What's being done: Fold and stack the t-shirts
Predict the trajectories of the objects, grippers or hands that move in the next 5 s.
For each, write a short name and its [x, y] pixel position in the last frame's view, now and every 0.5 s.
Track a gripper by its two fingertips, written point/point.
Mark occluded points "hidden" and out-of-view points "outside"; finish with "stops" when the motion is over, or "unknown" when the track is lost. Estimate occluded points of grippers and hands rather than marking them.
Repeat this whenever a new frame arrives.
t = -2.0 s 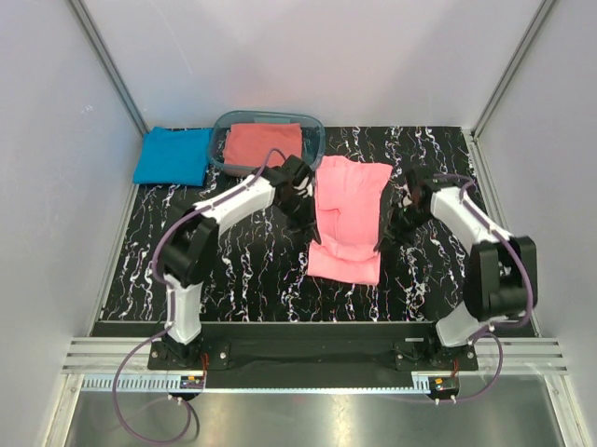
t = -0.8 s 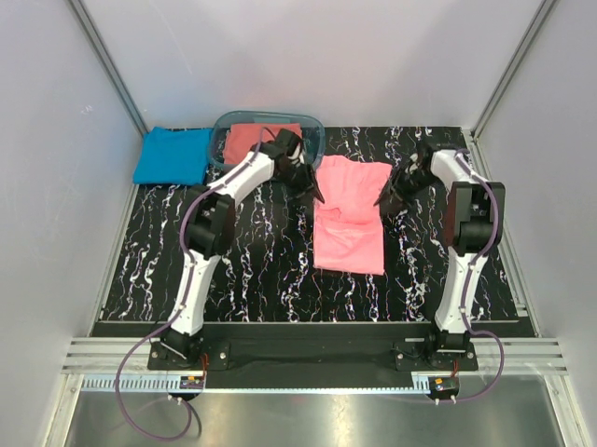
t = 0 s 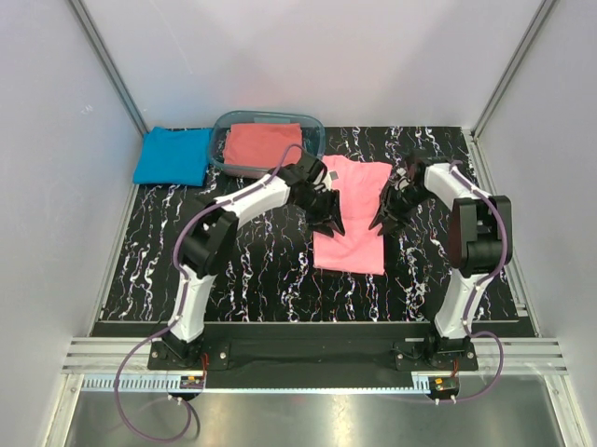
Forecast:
pink t-shirt: [350, 214] [350, 214] [350, 214] [350, 214] [348, 218] [345, 221] [345, 222] [345, 222] [345, 222] [343, 223] [340, 241]
robot's left gripper: [333, 235]/[343, 233] [328, 225]/[337, 222] [320, 217]/[332, 213] [335, 249]/[342, 248] [319, 271]/[325, 270] [308, 271]/[324, 271] [295, 279]/[314, 275] [301, 278]/[317, 272] [307, 278]/[316, 274] [310, 277]/[310, 277] [307, 298]/[307, 298]
robot's right gripper: [370, 229]/[378, 234] [367, 218]/[368, 220] [371, 202]/[377, 206] [368, 246]/[370, 247] [370, 276]/[371, 277] [369, 260]/[387, 270] [369, 277]/[383, 287] [368, 279]/[378, 288] [370, 279]/[375, 283] [371, 278]/[371, 278] [379, 291]/[379, 291]

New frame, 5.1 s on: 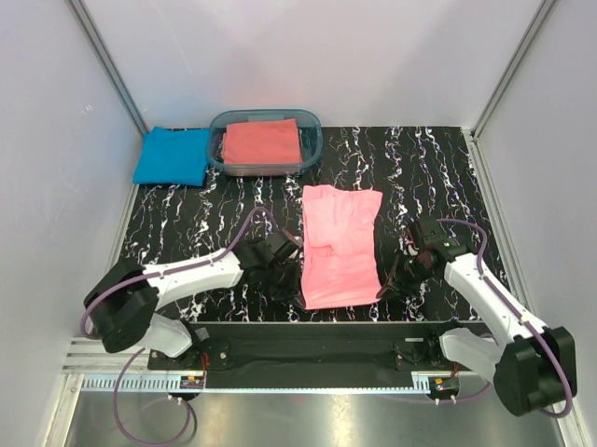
pink t-shirt: [340, 247] [341, 244] [343, 234] [345, 226] [343, 218] [341, 216] [341, 216] [338, 222] [329, 243] [318, 268] [319, 265]
robot's left gripper: [304, 304]/[304, 304] [302, 301]/[302, 301] [312, 227]/[312, 227] [318, 208]/[318, 208] [314, 194]/[316, 193] [294, 179]/[306, 174] [327, 197]/[334, 194] [318, 205]/[325, 201] [298, 248]/[306, 245] [300, 244]/[310, 242] [289, 246]/[298, 243]
robot's right gripper: [379, 297]/[379, 297] [382, 302]/[382, 302] [374, 240]/[374, 240] [380, 214]/[380, 214] [371, 191]/[371, 191] [367, 172]/[383, 181] [358, 189]/[360, 190] [349, 192]/[350, 192] [344, 230]/[346, 231] [346, 229]/[349, 231] [344, 238]/[347, 240]

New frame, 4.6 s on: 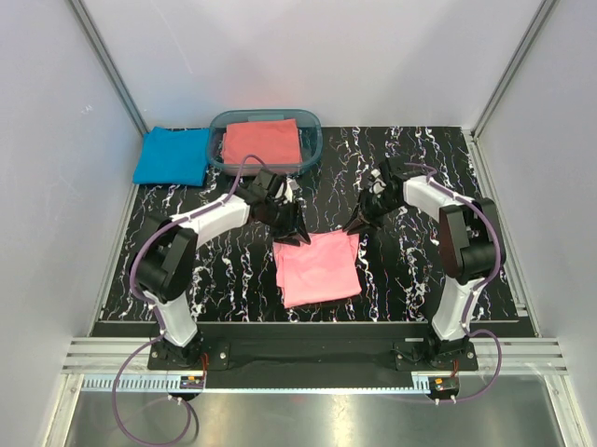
robot's left gripper: [300, 244]/[309, 242] [287, 241]/[298, 238] [271, 233]/[294, 231] [269, 243]/[293, 241] [274, 245]/[296, 243] [259, 242]/[284, 237] [225, 257]/[247, 242] [202, 290]/[225, 268] [199, 293]/[224, 269] [240, 273]/[258, 249] [265, 270]/[279, 244]
robot's right gripper: [344, 231]/[347, 233] [346, 235]/[349, 237] [350, 227]/[366, 232] [357, 245]/[376, 250] [357, 248]/[376, 254] [337, 253]/[361, 254] [298, 305]/[314, 276] [291, 303]/[298, 276] [296, 290]/[297, 285] [298, 275]/[298, 275] [302, 267]/[302, 267]

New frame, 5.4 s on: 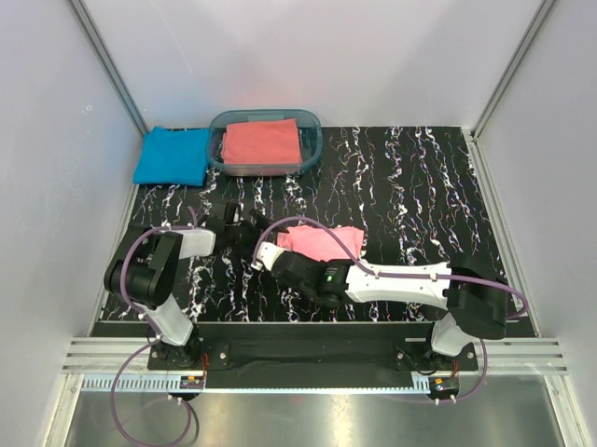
pink t-shirt: [320, 261] [320, 261] [320, 261] [319, 260] [283, 255] [233, 238] [213, 216] [202, 192] [192, 169] [190, 162] [185, 158]
robot's left gripper: [277, 258]/[288, 232] [288, 256]/[300, 231] [291, 249]/[303, 228] [302, 236]/[302, 236] [278, 225]/[278, 225] [222, 205]/[222, 205] [196, 184]/[196, 184] [186, 161]/[187, 162] [180, 132]/[180, 133] [185, 129]/[186, 129] [176, 123]/[176, 123]
robot's right gripper: [304, 265]/[304, 265] [305, 261]/[306, 261] [305, 260]/[306, 260] [305, 265]/[314, 252] [319, 256]/[352, 239] [336, 265]/[369, 249] [346, 268]/[377, 247] [355, 265]/[386, 243] [356, 259]/[388, 238] [356, 254]/[388, 234] [353, 249]/[384, 230]

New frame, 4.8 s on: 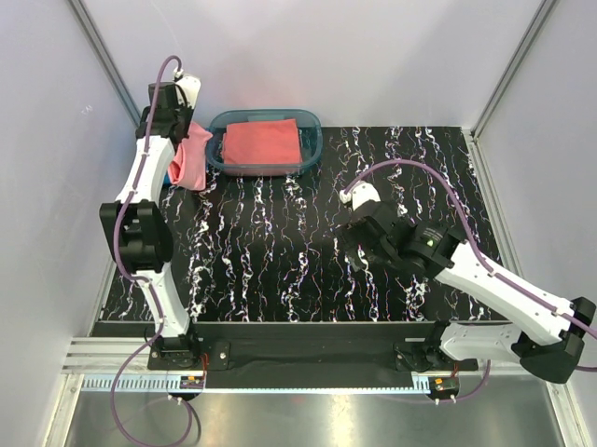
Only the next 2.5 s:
pink t-shirt: [187, 158] [184, 158] [180, 157] [172, 159] stops
robot's left gripper: [178, 124]/[178, 124] [174, 125]/[174, 125] [167, 125]/[167, 125] [144, 128]/[159, 129] [141, 119]/[162, 117] [175, 162]/[203, 153]
robot's right gripper: [354, 251]/[385, 233] [353, 246]/[383, 229] [351, 245]/[382, 229] [353, 244]/[383, 230] [350, 246]/[382, 235] [346, 258]/[376, 248]

